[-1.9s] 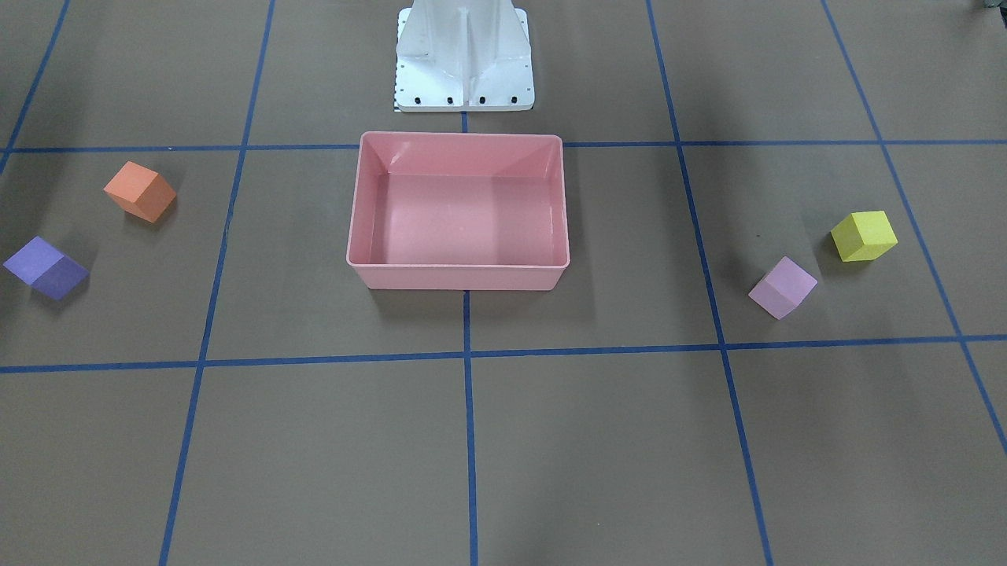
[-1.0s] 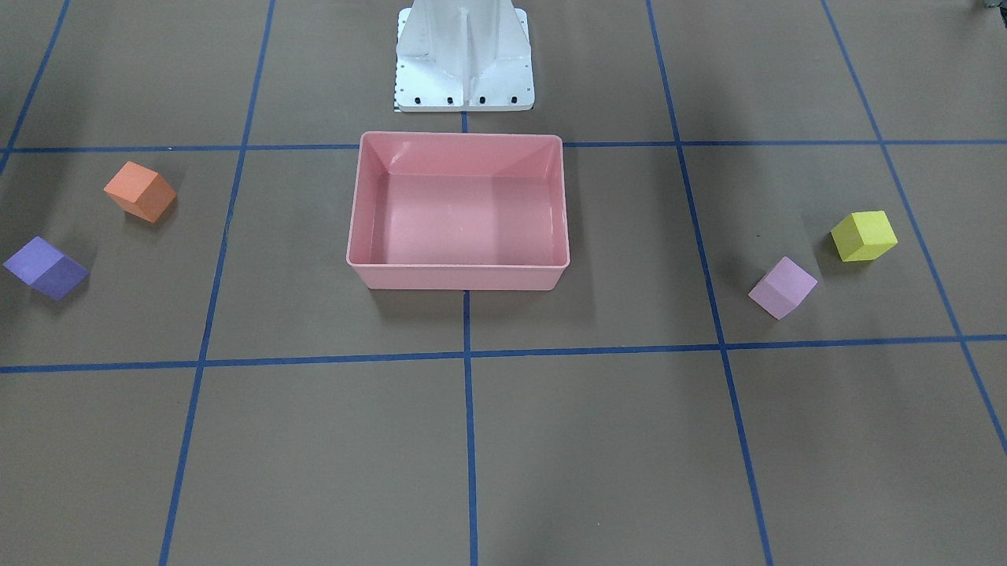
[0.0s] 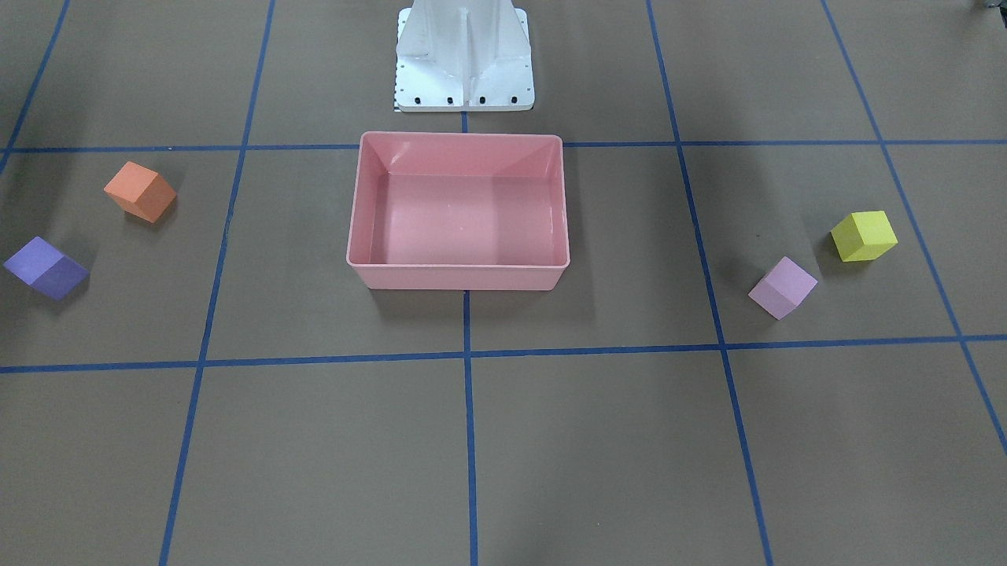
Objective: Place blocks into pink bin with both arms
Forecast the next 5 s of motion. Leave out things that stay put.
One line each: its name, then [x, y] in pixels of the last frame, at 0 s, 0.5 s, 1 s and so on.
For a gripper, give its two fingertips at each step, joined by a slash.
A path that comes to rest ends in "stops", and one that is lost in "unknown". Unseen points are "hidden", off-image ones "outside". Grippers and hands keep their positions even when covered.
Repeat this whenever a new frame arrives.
yellow block: [864, 236] [864, 236] [864, 236] [864, 236] [864, 236] [854, 233] [822, 224] [790, 215] [703, 193] [565, 160] [470, 145]
robot's left gripper: outside [976, 227]/[917, 213] [913, 245]/[860, 239] [905, 243]/[853, 239] [895, 239]/[843, 235] [884, 239]/[837, 235] [864, 236]/[831, 231] [827, 220]/[792, 211] [704, 199]/[667, 189] [540, 148]/[502, 141] [486, 137]/[444, 130]

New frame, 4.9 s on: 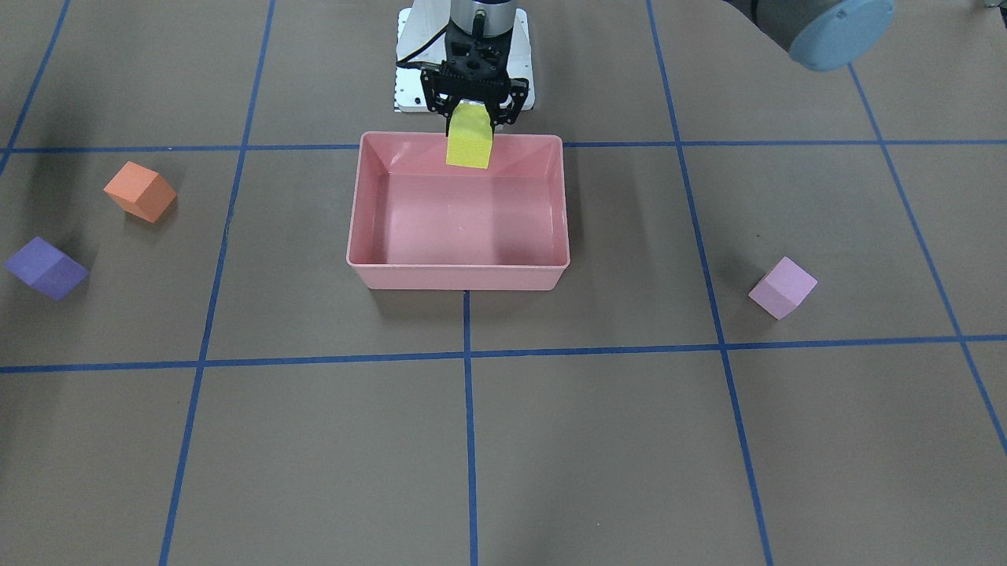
yellow block: [469, 137] [472, 163] [474, 181] stops
orange block: [140, 192] [140, 192] [140, 192] [140, 192] [140, 192] [140, 192] [141, 192] [152, 190] [209, 187] [266, 184] [325, 182]
robot's left gripper: [489, 141]/[453, 134] [530, 130]/[469, 115] [657, 181]/[591, 162] [678, 188]/[611, 170] [678, 188]/[611, 169] [679, 188]/[612, 170] [680, 189]/[613, 170] [700, 196]/[632, 176] [778, 220]/[709, 196] [823, 268]/[760, 240] [842, 305]/[784, 276]
robot's right gripper: outside outside [71, 208]/[18, 202] [117, 201]/[68, 190] [144, 198]/[97, 185] [146, 199]/[100, 185] [149, 203]/[105, 189] [159, 202]/[128, 195] [182, 206]/[149, 203] [240, 212]/[205, 208] [346, 193]/[306, 188]

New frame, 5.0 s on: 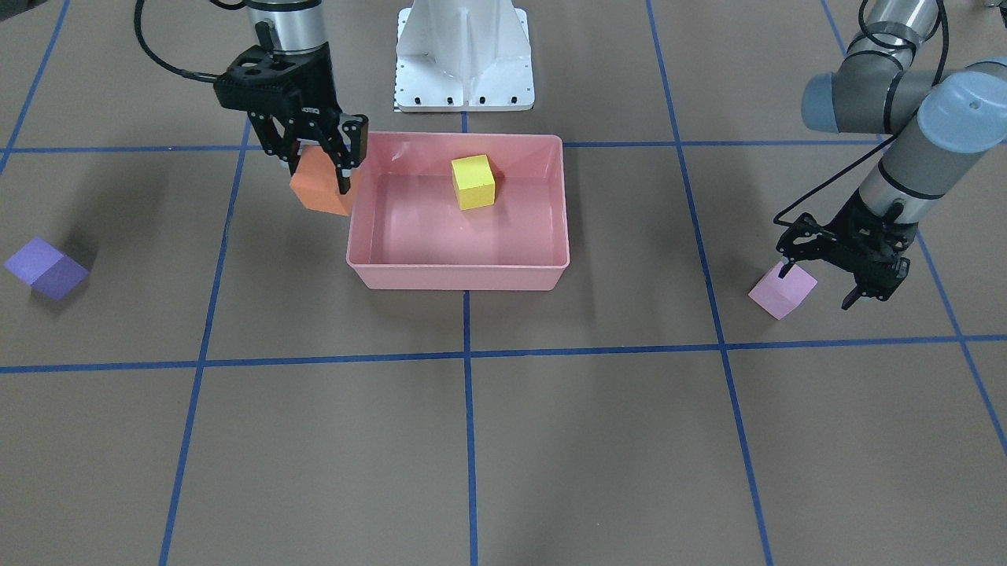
orange block: [323, 181] [422, 229] [433, 234] stops
light pink block: [782, 288] [782, 288] [782, 288] [782, 287] [780, 286] [778, 284] [768, 282] [724, 264] [636, 219] [549, 173] [517, 180]
robot's left gripper: [842, 305]/[784, 276] [849, 308]/[792, 280] [846, 308]/[789, 279] [833, 305]/[778, 275] [816, 295]/[766, 265] [807, 294]/[759, 265] [790, 292]/[750, 268] [751, 280]/[721, 261] [684, 230]/[648, 212] [571, 177]/[535, 160] [546, 175]/[494, 151]
robot's right gripper: [343, 194]/[303, 188] [435, 187]/[374, 180] [427, 172]/[360, 171] [395, 178]/[324, 178] [379, 178]/[306, 178] [365, 178]/[292, 180] [293, 191]/[213, 198] [155, 233]/[63, 246] [77, 265]/outside [41, 244]/outside [33, 251]/outside

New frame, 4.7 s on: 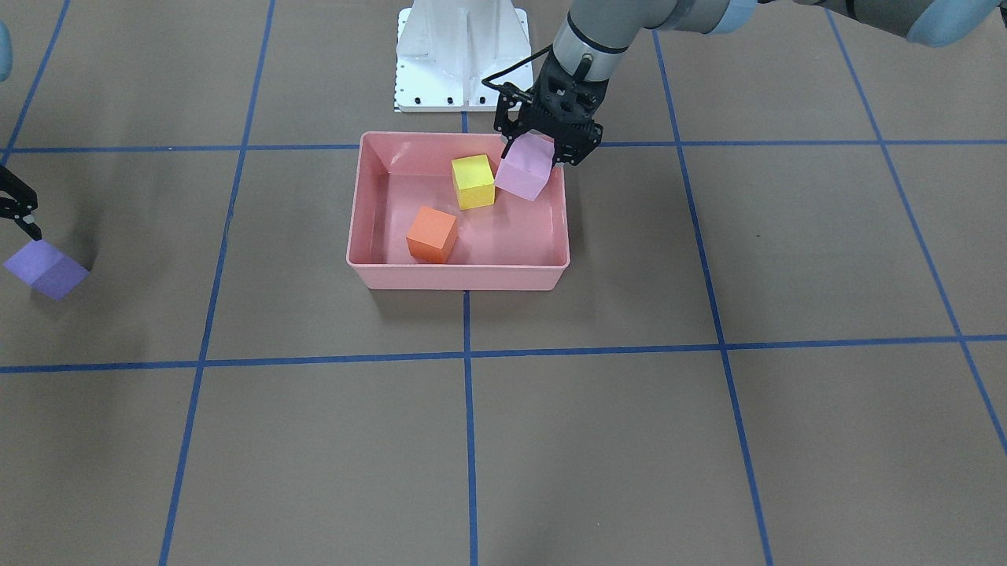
light pink block: [524, 167] [512, 190] [500, 213] stops
purple block: [46, 267] [46, 267] [46, 267] [47, 267] [48, 267] [72, 269] [100, 272] [190, 237] [287, 198] [384, 158] [404, 162]
robot's left gripper: [544, 173]/[508, 156] [547, 175]/[492, 150] [549, 178]/[493, 154] [550, 179]/[494, 155] [554, 183]/[499, 158] [624, 218]/[568, 190] [780, 255]/[719, 222] [941, 282]/[874, 247] outside/[1001, 255] outside outside
robot's right gripper: [36, 239]/outside [36, 260]/outside [66, 248]/[11, 285] [63, 242]/[9, 278] [69, 247]/[21, 279] [77, 263]/[41, 283] [117, 262]/[80, 277] [210, 227]/[172, 237] [348, 178]/[307, 181] [418, 149]/[377, 149] [416, 146]/[355, 141]

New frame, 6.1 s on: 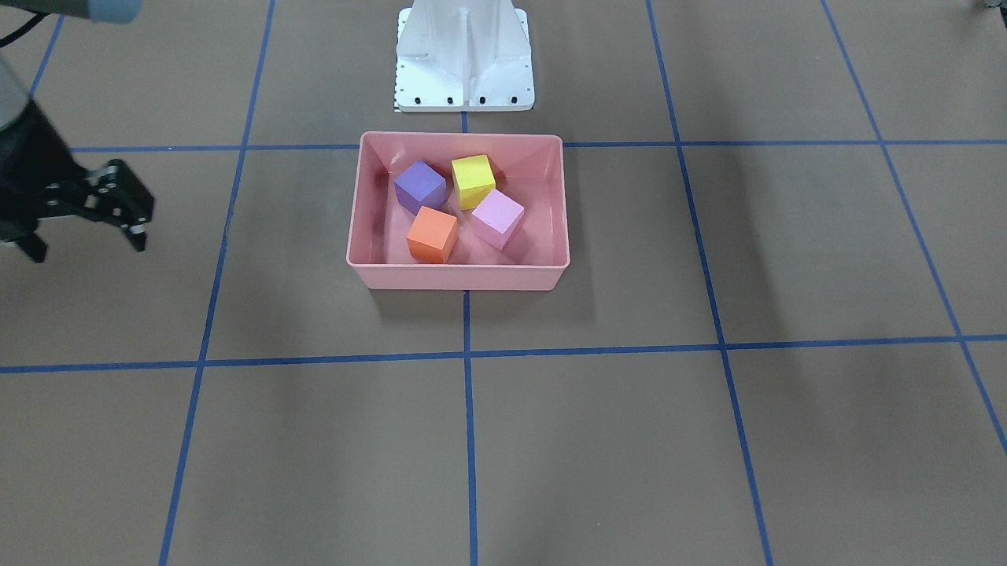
robot's right gripper: [144, 243]/[51, 254] outside outside outside outside outside outside outside outside outside outside

